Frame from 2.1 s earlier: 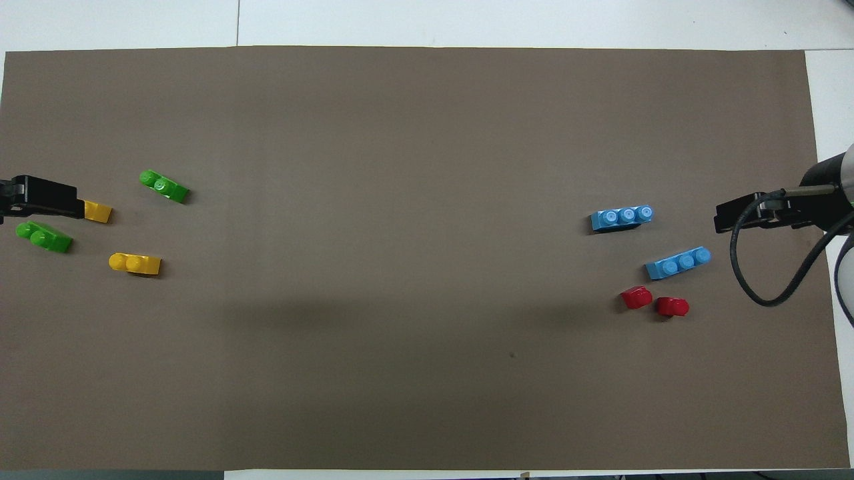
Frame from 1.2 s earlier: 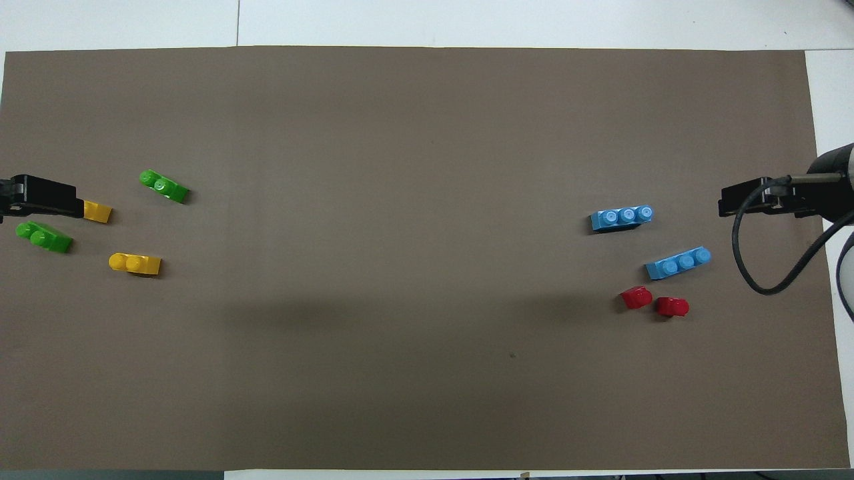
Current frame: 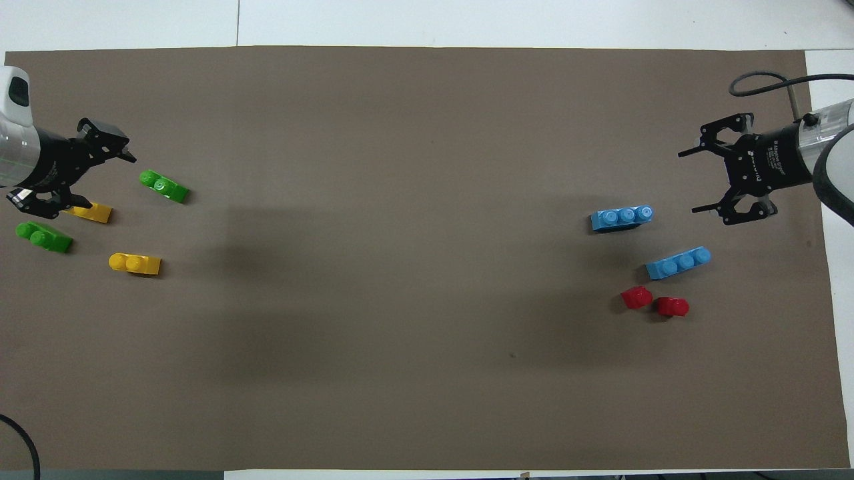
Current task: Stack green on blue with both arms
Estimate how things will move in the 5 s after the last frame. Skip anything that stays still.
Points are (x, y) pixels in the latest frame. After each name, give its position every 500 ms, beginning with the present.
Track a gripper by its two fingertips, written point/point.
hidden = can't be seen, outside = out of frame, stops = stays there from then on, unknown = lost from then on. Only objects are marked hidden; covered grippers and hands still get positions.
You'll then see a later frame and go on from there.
green toy brick: (164, 185) (164, 185) (164, 185) (164, 185) (164, 185) (166, 179) (154, 173) (164, 181) (221, 189) (287, 199) (350, 227)
long blue toy brick: (622, 217) (622, 217) (622, 217) (622, 217) (622, 217) (623, 215) (577, 186) (471, 195) (426, 219) (401, 243) (403, 244)
robot's left gripper: (125, 156)/(85, 199) (135, 148)/(109, 193) (145, 140)/(126, 184) (158, 146)/(141, 188) (162, 154)/(147, 190) (164, 165)/(157, 180) (151, 158)/(143, 174) (157, 168)/(149, 187) (217, 177)/(214, 198) (278, 191)/(279, 211) (338, 218)/(340, 237)
robot's right gripper: (695, 207)/(682, 157) (665, 225)/(652, 180) (656, 230)/(643, 187) (646, 233)/(636, 191) (637, 229)/(631, 200) (636, 222)/(631, 206) (598, 189)/(593, 171) (481, 202)/(478, 183) (422, 236)/(422, 218) (415, 251)/(414, 234) (417, 251)/(416, 234)

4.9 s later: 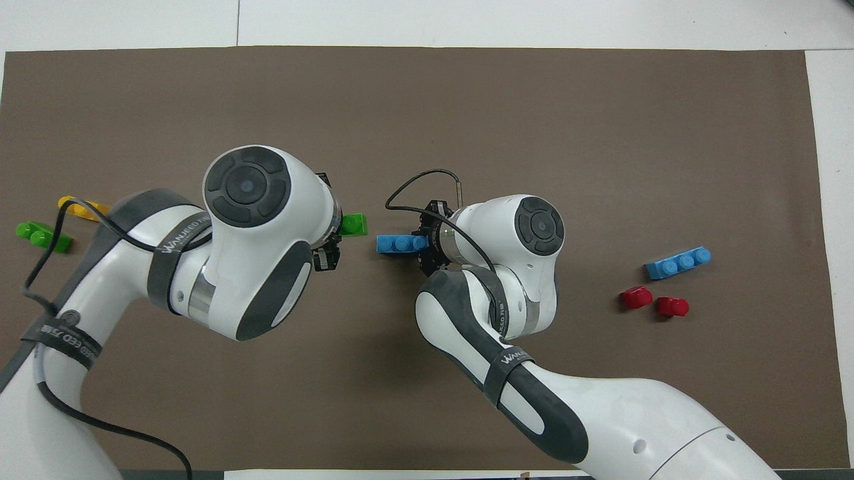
green toy brick: (346, 225) (375, 240) hidden hidden hidden (394, 240) stops
robot's left gripper: (332, 216)/(334, 235) (363, 231)/(366, 249) (376, 230)/(378, 248) (380, 232)/(382, 249) (379, 222)/(382, 257) (342, 191)/(344, 243) (283, 166)/(273, 218) (234, 161)/(201, 205) (188, 154)/(141, 190) (149, 157)/(88, 170) (129, 180)/(61, 182)
robot's right gripper: (416, 251)/(416, 234) (417, 251)/(416, 234) (417, 250)/(417, 234) (417, 250)/(417, 233) (417, 252)/(417, 232) (433, 254)/(435, 208) (517, 232)/(506, 183) (650, 223)/(611, 180) (757, 213)/(692, 199) (800, 204)/(728, 206) (802, 204)/(730, 206)

